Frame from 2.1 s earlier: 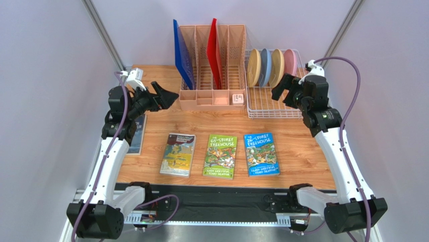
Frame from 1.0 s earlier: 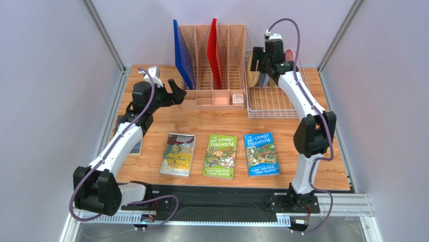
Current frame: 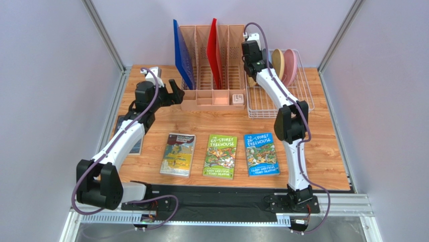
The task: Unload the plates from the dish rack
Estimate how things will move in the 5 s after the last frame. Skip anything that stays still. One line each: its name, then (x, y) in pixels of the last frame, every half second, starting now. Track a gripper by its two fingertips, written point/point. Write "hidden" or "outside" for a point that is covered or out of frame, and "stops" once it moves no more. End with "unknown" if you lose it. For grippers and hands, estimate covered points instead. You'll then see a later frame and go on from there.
yellow plate: (254, 68) (254, 68) (256, 59) (246, 61) (239, 86) (225, 104) (215, 109) (184, 107) (161, 107) (159, 97) (157, 90)
robot's left gripper: (167, 94)/(184, 92) (166, 94)/(183, 92) (164, 97)/(181, 95) (172, 95)/(188, 94) (189, 93)/(200, 93) (200, 105)/(206, 105) (199, 107)/(199, 107) (165, 109)/(165, 109) (145, 112)/(145, 112) (145, 101)/(145, 101) (141, 98)/(142, 97)
robot's right gripper: (258, 64)/(260, 63) (257, 63)/(259, 63) (263, 57)/(264, 57) (272, 57)/(273, 58) (259, 90)/(260, 90) (244, 102)/(245, 102) (231, 102)/(246, 103) (251, 96)/(269, 99) (259, 96)/(277, 100) (257, 98)/(275, 102) (256, 94)/(273, 98)

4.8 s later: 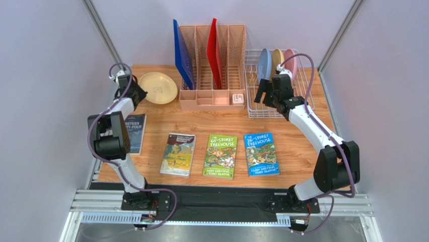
blue plate: (265, 68) (265, 68) (265, 68) (265, 68) (265, 68) (265, 65) (268, 60) (253, 84) (242, 97) (238, 99) (213, 98)
robot's left gripper: (143, 94)/(143, 94) (136, 101)/(141, 97) (136, 106)/(144, 99) (167, 87)/(178, 83) (181, 91)/(192, 89) (187, 95)/(197, 93) (192, 94)/(202, 93) (203, 89)/(211, 88) (220, 95)/(224, 95) (224, 96)/(224, 96) (204, 99)/(205, 99)
robot's right gripper: (257, 97)/(274, 101) (255, 92)/(272, 96) (258, 87)/(276, 90) (262, 65)/(276, 66) (269, 67)/(272, 67) (272, 66)/(273, 66) (280, 60)/(281, 60) (267, 89)/(268, 89) (258, 102)/(259, 103) (252, 104)/(252, 104) (253, 99)/(268, 105)

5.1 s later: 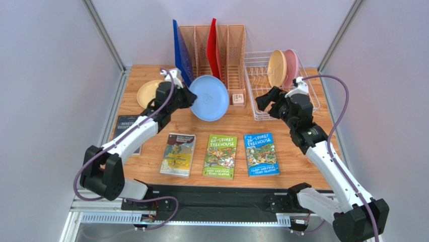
blue plate: (208, 98) (177, 97) (160, 98) (156, 95) stops
yellow plate: (277, 69) (277, 69) (277, 69) (277, 69) (277, 69) (277, 69) (277, 69) (277, 69) (278, 66) (280, 56) (266, 74)
robot's left gripper: (194, 96)/(195, 96) (151, 95)/(153, 95) (149, 104)/(151, 103) (139, 101)/(140, 100) (144, 95)/(146, 93) (141, 103)/(150, 94) (150, 93)/(161, 87) (166, 95)/(177, 91) (167, 97)/(179, 93) (166, 98)/(178, 93) (177, 93)/(186, 90)
robot's right gripper: (256, 99)/(271, 104) (260, 101)/(275, 107) (258, 103)/(273, 109) (255, 100)/(270, 106) (253, 91)/(268, 97) (264, 73)/(280, 78) (276, 65)/(291, 68) (282, 69)/(290, 70) (286, 70)/(287, 70) (293, 66)/(294, 66) (284, 83)/(284, 83)

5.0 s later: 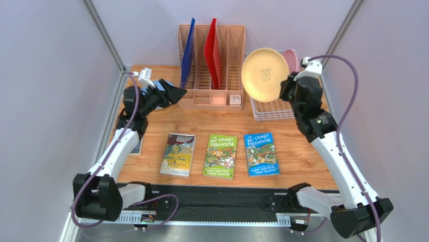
yellow plate: (265, 75) (242, 102) (236, 102) (230, 105) (202, 99) (166, 96) (153, 97) (155, 85) (156, 88) (156, 91) (156, 93)
robot's left gripper: (177, 93)/(186, 90) (202, 103)/(210, 103) (207, 106)/(216, 105) (212, 105)/(214, 104) (193, 103)/(193, 103) (138, 102)/(138, 101) (139, 105)/(140, 104) (143, 92)/(143, 92) (143, 96)/(148, 90) (143, 102)/(152, 92) (143, 100)/(153, 90)
robot's right gripper: (284, 83)/(284, 83) (260, 109)/(261, 109) (253, 109)/(254, 109) (246, 111)/(247, 111) (245, 108)/(257, 111) (257, 105)/(270, 110) (269, 88)/(284, 94) (266, 84)/(279, 90) (275, 69)/(289, 74) (283, 65)/(298, 68) (291, 64)/(306, 67)

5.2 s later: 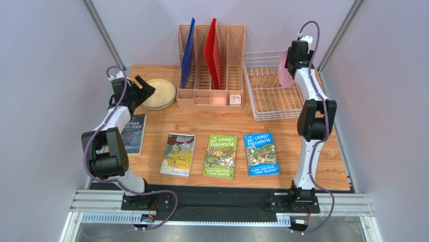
pink plate: (289, 68) (286, 68) (284, 67) hidden (255, 100) (239, 109) (231, 109) (205, 102) (164, 93) (157, 92) (157, 84)
robot's left gripper: (144, 98)/(154, 89) (149, 100)/(159, 92) (153, 98)/(165, 91) (168, 93)/(180, 89) (195, 99)/(207, 99) (204, 104)/(217, 105) (217, 104)/(217, 104) (188, 98)/(188, 98) (139, 98)/(139, 98) (137, 101)/(137, 101) (142, 87)/(142, 87)
robot's right gripper: (293, 65)/(305, 67) (295, 67)/(298, 67) (290, 64)/(292, 64) (298, 58)/(301, 59) (267, 106)/(270, 106) (252, 112)/(254, 113) (246, 113)/(249, 114) (248, 109)/(257, 114) (251, 109)/(261, 114) (254, 105)/(264, 109) (250, 98)/(259, 103)

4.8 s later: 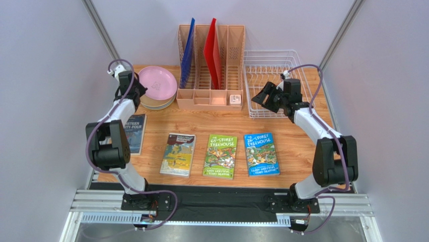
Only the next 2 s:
pink plate: (157, 83) (157, 86) (156, 91) stops
robot's left gripper: (141, 88)/(141, 88) (142, 90)/(142, 90) (138, 100)/(147, 92) (137, 94)/(149, 84) (155, 85)/(173, 85)
robot's right gripper: (252, 99)/(262, 105) (250, 98)/(260, 103) (251, 93)/(261, 97) (257, 92)/(269, 94) (269, 93)/(284, 95)

